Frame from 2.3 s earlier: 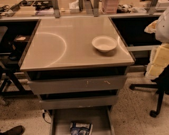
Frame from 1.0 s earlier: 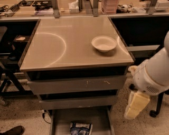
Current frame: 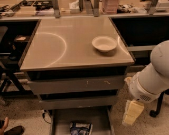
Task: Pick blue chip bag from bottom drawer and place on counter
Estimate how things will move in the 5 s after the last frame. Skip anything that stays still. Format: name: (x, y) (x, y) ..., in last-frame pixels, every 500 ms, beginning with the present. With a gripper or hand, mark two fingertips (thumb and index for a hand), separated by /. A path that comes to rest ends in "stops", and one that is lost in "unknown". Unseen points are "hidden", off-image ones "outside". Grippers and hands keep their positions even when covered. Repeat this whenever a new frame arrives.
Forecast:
robot gripper with yellow fingers: (125, 80)/(126, 124) (123, 85)/(123, 124) (122, 88)/(121, 124) (116, 95)/(115, 129) (110, 101)/(110, 133) (105, 107)/(105, 134) (101, 111)/(101, 134) (98, 114)/(98, 134) (94, 114)/(94, 134) (93, 113)/(92, 134) (88, 116)/(87, 134)
human hand: (7, 118)/(1, 122) (11, 121)/(3, 124) outside outside outside outside outside outside outside outside outside

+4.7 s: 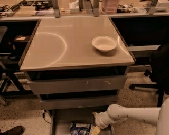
blue chip bag: (81, 133) (81, 133) (81, 133) (81, 133) (81, 133) (81, 133) (79, 134) (78, 134) (78, 134) (77, 133) (78, 132)
robot gripper with yellow fingers: (93, 113)/(91, 134) (86, 117)/(85, 134) (83, 119)/(82, 134) (82, 121)/(80, 134) (80, 122)/(79, 134) (79, 124)/(78, 134) (78, 127)/(78, 134) (77, 128)/(77, 134) (76, 128)/(75, 134) (75, 127)/(74, 134) (75, 126)/(74, 133)

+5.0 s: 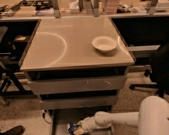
blue chip bag: (78, 132) (80, 131) (80, 131) (79, 131) (79, 132) (78, 131) (78, 128) (75, 121) (72, 115) (69, 108) (66, 98)
robot gripper with yellow fingers: (75, 126)/(74, 133) (77, 125)/(75, 133) (77, 125)/(75, 133) (76, 125)/(74, 133) (75, 126)/(73, 134) (74, 125)/(72, 134) (74, 121)/(71, 132) (70, 115)/(67, 125) (66, 108)/(63, 119) (62, 101)/(59, 112) (59, 91)/(56, 103)

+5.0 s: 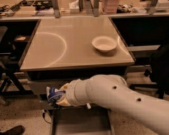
blue chip bag: (66, 98) (62, 84) (61, 76) (60, 71) (58, 59) (57, 49) (56, 46) (55, 49) stops
robot gripper with yellow fingers: (59, 91)/(56, 103) (54, 77)/(51, 89) (53, 68)/(50, 81) (52, 63)/(49, 76) (52, 50)/(48, 62) (51, 40)/(48, 52) (50, 38)/(47, 49) (50, 40)/(47, 51) (50, 41)/(47, 52) (50, 40)/(47, 52) (50, 39)/(47, 52)

